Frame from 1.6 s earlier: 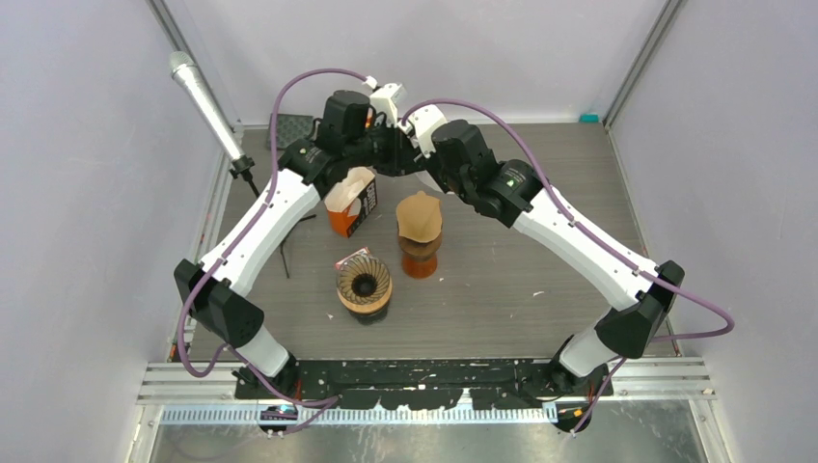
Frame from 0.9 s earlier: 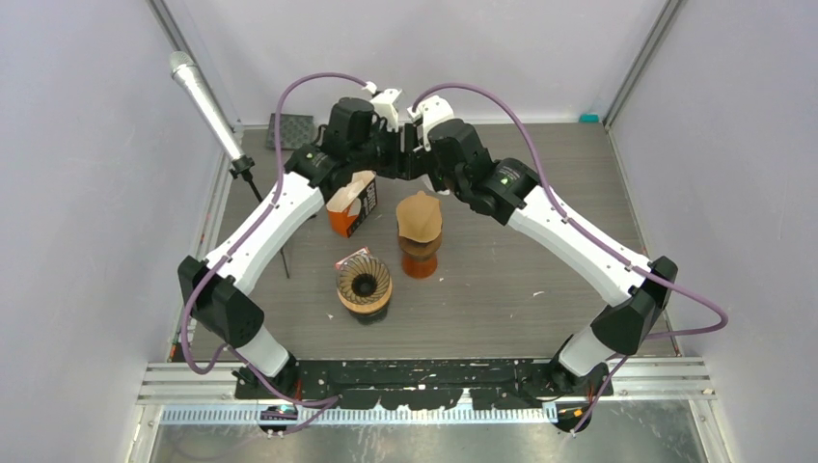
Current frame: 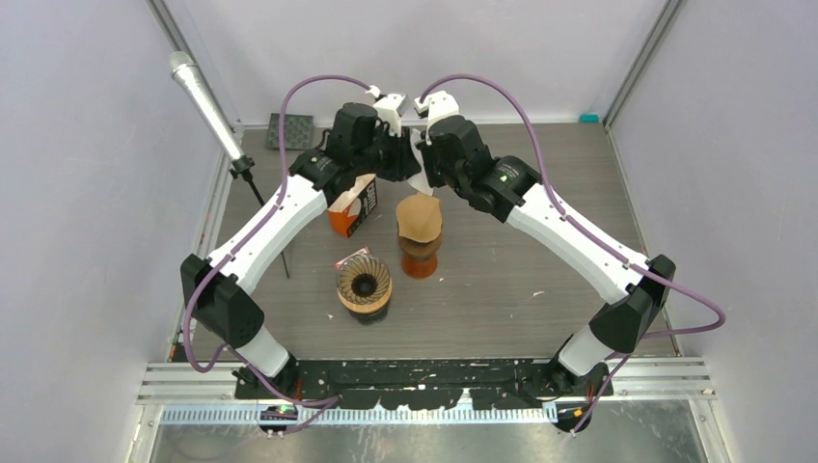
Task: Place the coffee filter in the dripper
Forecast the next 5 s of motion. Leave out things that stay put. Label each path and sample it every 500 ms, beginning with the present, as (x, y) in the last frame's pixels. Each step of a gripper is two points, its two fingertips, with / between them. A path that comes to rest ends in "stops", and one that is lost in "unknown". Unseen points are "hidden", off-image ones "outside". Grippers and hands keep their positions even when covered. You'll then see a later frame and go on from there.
white paper coffee filter: (421, 165) (419, 163) (418, 160) (417, 162) (391, 188) (362, 233) (350, 261) (352, 271) (358, 269) (363, 267) (366, 266)
robot's left gripper: (417, 166)/(421, 167) (417, 166)/(418, 166) (413, 163)/(414, 163) (412, 163)/(413, 164) (393, 177)/(394, 178) (354, 241)/(355, 242) (345, 263)/(346, 264) (347, 272)/(348, 273) (352, 274)/(353, 276) stops
robot's right gripper: (430, 162)/(430, 162) (435, 159)/(435, 159) (438, 156)/(438, 156) (431, 162)/(438, 159) (412, 195)/(438, 170) (431, 249)/(436, 210) (430, 259)/(431, 221) (405, 292)/(398, 253) (390, 310)/(378, 277) (368, 306)/(353, 277) (367, 300)/(351, 274)

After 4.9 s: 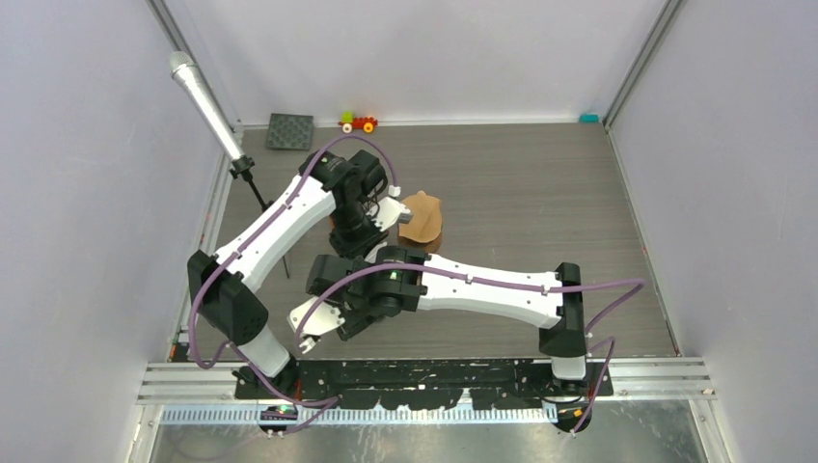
robot's right gripper: (366, 302)/(351, 275) (364, 298)/(348, 273) (365, 298)/(348, 274) (369, 296)/(355, 276) (369, 292)/(358, 276) (365, 296)/(352, 275) (359, 292)/(345, 272) (363, 294)/(349, 276) (374, 290)/(363, 276) (372, 285)/(370, 283) (373, 288)/(372, 287)

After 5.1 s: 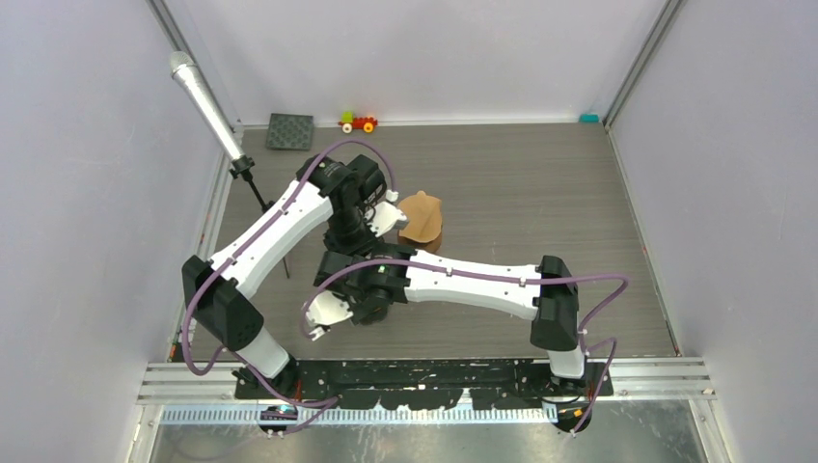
robot's right gripper: (374, 289)/(373, 287) (377, 294)/(370, 280) (378, 300)/(369, 279) (381, 303)/(371, 279) (383, 304)/(374, 282) (383, 306)/(374, 285) stops

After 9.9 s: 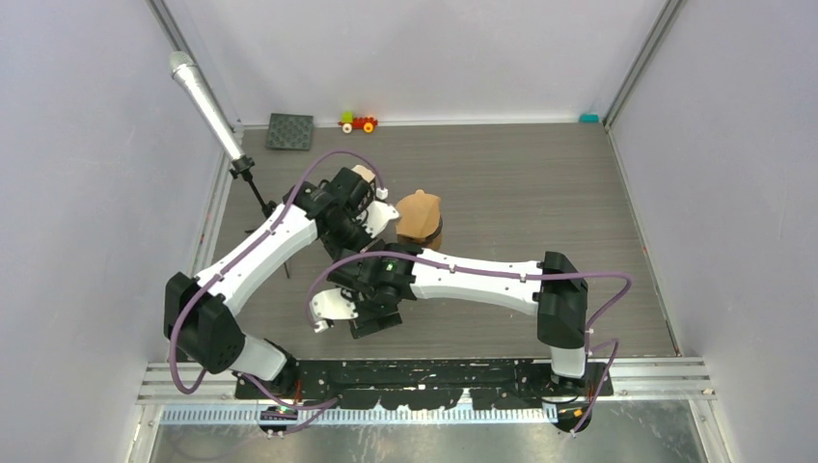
robot's left gripper: (344, 257)/(359, 277) (343, 251)/(359, 272) (342, 251)/(358, 273) (341, 250)/(356, 272) (340, 252)/(356, 273) (339, 249)/(355, 272) (331, 246)/(351, 271) (328, 255)/(350, 279) (331, 256)/(353, 280) (330, 255)/(352, 279) (334, 262)/(352, 286)
robot's right gripper: (385, 318)/(374, 290) (384, 321)/(373, 290) (382, 318)/(372, 285) (381, 312)/(372, 279) (379, 308)/(369, 274) (386, 314)/(376, 281) (382, 317)/(373, 285) (378, 322)/(373, 288) (375, 305)/(375, 270) (391, 259)/(402, 234) (413, 266)/(423, 244)

